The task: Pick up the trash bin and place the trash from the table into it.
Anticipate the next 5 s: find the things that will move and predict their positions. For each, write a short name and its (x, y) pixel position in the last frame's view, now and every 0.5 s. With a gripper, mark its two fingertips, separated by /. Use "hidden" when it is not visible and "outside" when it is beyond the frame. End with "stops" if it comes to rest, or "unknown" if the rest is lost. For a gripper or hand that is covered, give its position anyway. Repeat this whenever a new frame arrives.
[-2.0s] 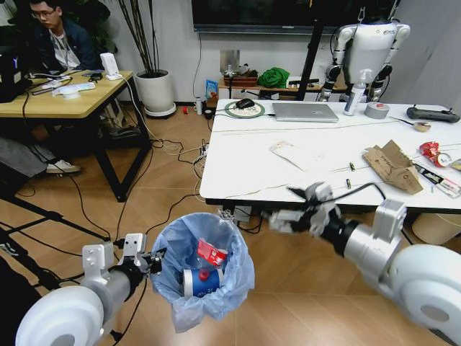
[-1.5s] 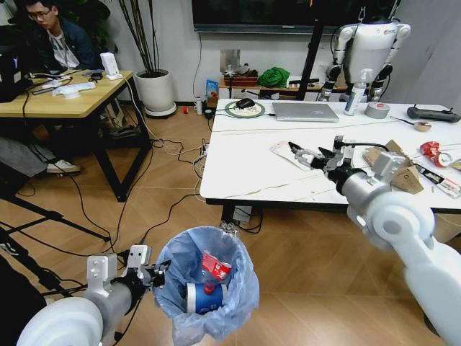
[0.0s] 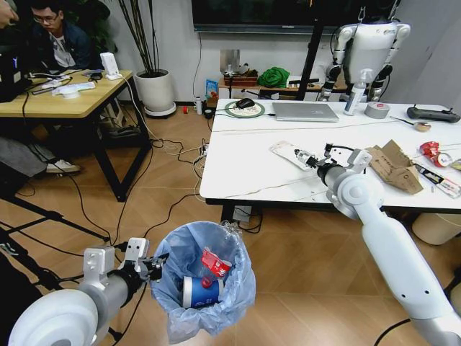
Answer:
trash bin with blue liner: (202, 278) (201, 276) (199, 274) (197, 272) (192, 270) (190, 270) (191, 272) (195, 275) (196, 279) stops
clear plastic bottle with red label: (217, 257) (216, 256) (215, 255) (213, 253) (207, 250) (206, 249) (207, 248) (211, 256) (213, 262) stops
flat white packaging card: (296, 155) (292, 151) (287, 148) (275, 151) (230, 181) (209, 213) (204, 248) (205, 273) (206, 278) stops
small dark battery: hidden hidden hidden (352, 167) (352, 167) (352, 167) (352, 167) (352, 167) (352, 167) (347, 167) (328, 167)
small dark battery: hidden hidden hidden hidden (349, 184) (349, 184) (349, 184) (349, 184) (349, 184) (343, 184) (322, 185)
torn brown cardboard: (393, 167) (393, 167) (393, 167) (393, 167) (393, 167) (393, 167) (393, 167) (393, 167) (393, 167) (387, 168) (367, 168)
long narrow printed wrapper: (437, 180) (437, 180) (437, 180) (437, 180) (437, 180) (437, 180) (437, 180) (437, 180) (437, 180) (431, 180) (411, 180)
robot's left gripper: (167, 256)/(167, 256) (168, 253)/(168, 253) (166, 252)/(166, 252) (163, 250)/(163, 250) (154, 249)/(154, 249) (154, 248)/(154, 248) (154, 250)/(154, 250) (159, 253)/(159, 253) (160, 258)/(160, 258) (159, 262)/(159, 262) (162, 258)/(162, 258)
robot's right gripper: (315, 162)/(297, 152) (308, 160)/(301, 156) (307, 155)/(307, 154) (279, 152)/(279, 152) (233, 190)/(233, 190) (240, 233)/(240, 233) (242, 245)/(236, 252) (277, 188)/(254, 199) (345, 178)/(311, 177) (347, 194)/(313, 191) (353, 194)/(319, 191)

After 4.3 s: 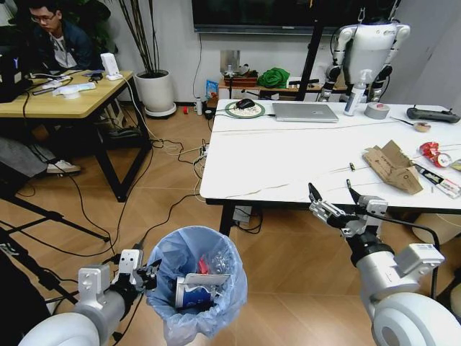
trash bin with blue liner: (197, 282) (197, 282) (200, 278) (201, 284) (202, 290) (204, 292) (207, 293) (206, 293) (204, 291) stops
clear plastic bottle with red label: (214, 266) (214, 266) (218, 262) (218, 269) (219, 276) (222, 278) (225, 279) (223, 280) (222, 277) stops
flat white packaging card: (207, 281) (207, 281) (210, 278) (210, 285) (211, 291) (214, 293) (217, 294) (216, 295) (214, 292) stops
small dark battery: (352, 167) (339, 167) (311, 167) (302, 167) (292, 167) (290, 167) (290, 167) hidden (290, 167) stops
small dark battery: (349, 184) (333, 185) (304, 185) (293, 185) (282, 185) stops
torn brown cardboard: (393, 167) (379, 168) (349, 168) (340, 168) (330, 168) stops
long narrow printed wrapper: (437, 180) (424, 180) (393, 180) (382, 179) (372, 179) hidden hidden (370, 179) stops
robot's left gripper: (159, 261)/(160, 261) (159, 261)/(160, 261) (163, 256)/(163, 256) (164, 256)/(164, 256) (167, 263)/(167, 263) (167, 268)/(167, 268) (170, 271)/(170, 271) (169, 271)/(170, 271) (168, 270)/(168, 270) (167, 267)/(167, 267) (168, 265)/(168, 265)
robot's right gripper: (347, 190)/(313, 187) (349, 195)/(315, 192) (355, 194)/(320, 190) (355, 192)/(320, 189) (336, 179)/(304, 176) (332, 147)/(304, 145) (307, 152)/(281, 150) (307, 162)/(286, 160) (297, 164)/(279, 162) (295, 167)/(284, 165) (292, 168)/(287, 168)

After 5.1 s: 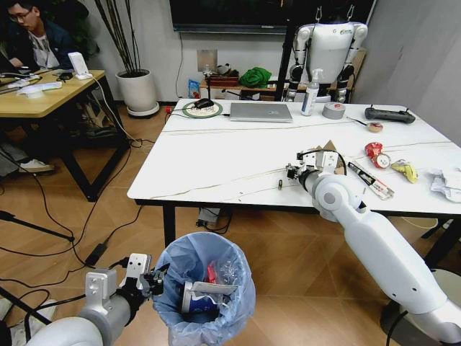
small dark battery: (290, 167) (289, 161) (244, 152) hidden hidden hidden hidden hidden hidden hidden hidden
small dark battery: (280, 185) (280, 185) (280, 185) (280, 185) (280, 185) hidden hidden hidden (280, 184) (267, 179) (227, 195)
robot's right gripper: (291, 168)/(287, 168) (290, 163)/(290, 163) (248, 156)/(248, 156) (201, 224)/(201, 224) (204, 225)/(196, 234) (277, 166)/(252, 170) (288, 175)/(261, 175) (289, 182)/(268, 182) (281, 185)/(274, 185) (276, 183)/(276, 183) (224, 195)/(224, 195)

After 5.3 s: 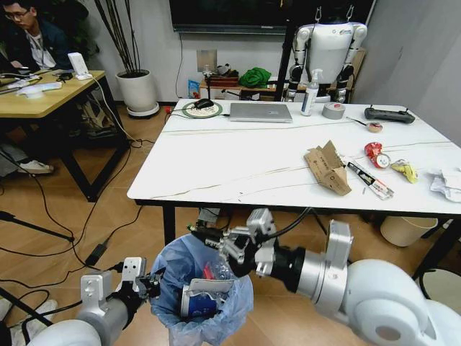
trash bin with blue liner: (202, 291) (202, 291) (202, 292) (200, 296) (200, 301) (200, 304) (200, 308) (200, 305) (200, 302) (200, 300) (201, 298)
clear plastic bottle with red label: (218, 272) (219, 273) (218, 276) (217, 280) (217, 285) (218, 288) (218, 292) (218, 289) (218, 286) (218, 284) (219, 281)
flat white packaging card: (211, 288) (212, 288) (211, 290) (211, 294) (211, 300) (212, 303) (212, 307) (212, 303) (212, 300) (212, 297) (212, 294)
torn brown cardboard: (328, 168) (328, 168) (328, 168) (325, 168) (319, 169) (309, 168) (300, 168) (299, 168) (300, 168) (308, 162) (290, 153)
long narrow printed wrapper: (370, 179) (370, 179) (370, 179) (367, 179) (361, 180) (350, 179) (340, 179) stops
robot's left gripper: (163, 269)/(164, 269) (164, 271)/(165, 271) (163, 271)/(163, 271) (163, 272)/(163, 272) (163, 279)/(163, 279) (163, 283)/(163, 283) (164, 284)/(164, 284) (164, 282)/(165, 282) (164, 277)/(164, 277) stops
robot's right gripper: (198, 232)/(198, 232) (201, 230)/(197, 234) (236, 190)/(218, 199) (327, 166)/(294, 172) (344, 173)/(309, 176) (337, 183)/(304, 181) (334, 171)/(305, 167) (322, 171)/(295, 165) (315, 176)/(289, 171) (315, 174)/(302, 172) (300, 164)/(297, 164)

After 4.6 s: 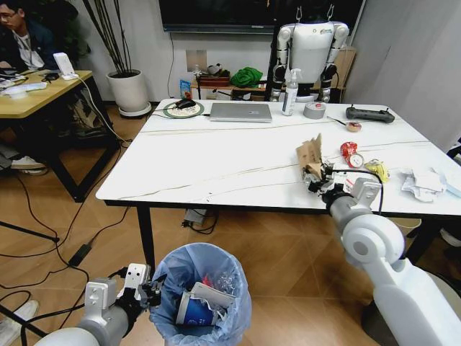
trash bin with blue liner: (200, 300) (202, 298) (202, 297) (202, 297) (202, 291) (202, 290) (202, 289) (202, 290) (202, 295) stops
clear plastic bottle with red label: (218, 283) (219, 280) (219, 280) (219, 279) (219, 274) hidden hidden (221, 269) (221, 272) stops
flat white packaging card: (212, 296) (212, 293) (213, 293) (213, 291) (213, 287) (210, 292) (207, 296) (204, 302) (203, 307) stops
torn brown cardboard: (310, 160) (285, 151) (238, 203) (212, 228) (209, 242) (207, 253) (213, 270) (204, 282) (202, 289) stops
long narrow printed wrapper: (340, 179) (340, 179) (340, 179) (340, 179) (340, 179) (340, 179) (340, 179) (340, 179) (340, 179) (332, 179) (315, 179)
robot's left gripper: (165, 276)/(165, 276) (165, 275)/(165, 275) (165, 275)/(165, 275) (165, 274)/(165, 274) (165, 268)/(165, 268) (166, 266)/(166, 266) (166, 266)/(166, 266) (166, 267)/(166, 267) (166, 272)/(166, 272) stops
robot's right gripper: (316, 173)/(305, 171) (290, 166)/(288, 166) (249, 218)/(249, 218) (233, 250)/(232, 251) (230, 264)/(229, 265) (226, 276)/(225, 277) (234, 273)/(224, 288) (245, 263)/(226, 289) (275, 193)/(249, 202) (332, 181)/(299, 183) (333, 185)/(300, 185)

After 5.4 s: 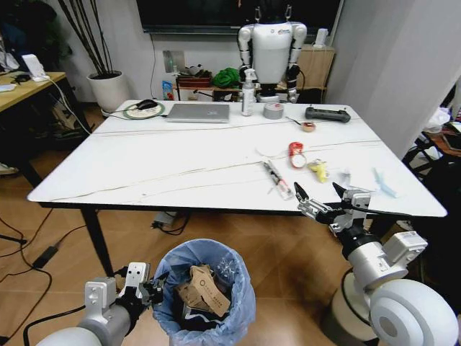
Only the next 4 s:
long narrow printed wrapper: (277, 179) (275, 179) (275, 179) (275, 179) (275, 179) (276, 176) (257, 175) (237, 198) (226, 236)
robot's right gripper: (331, 185)/(299, 186) (320, 186)/(290, 187) (312, 180)/(285, 179) (300, 185)/(274, 185) (293, 186)/(279, 186) (284, 188)/(284, 188) (271, 169)/(271, 169) (249, 222)/(248, 222) (249, 256)/(249, 256)

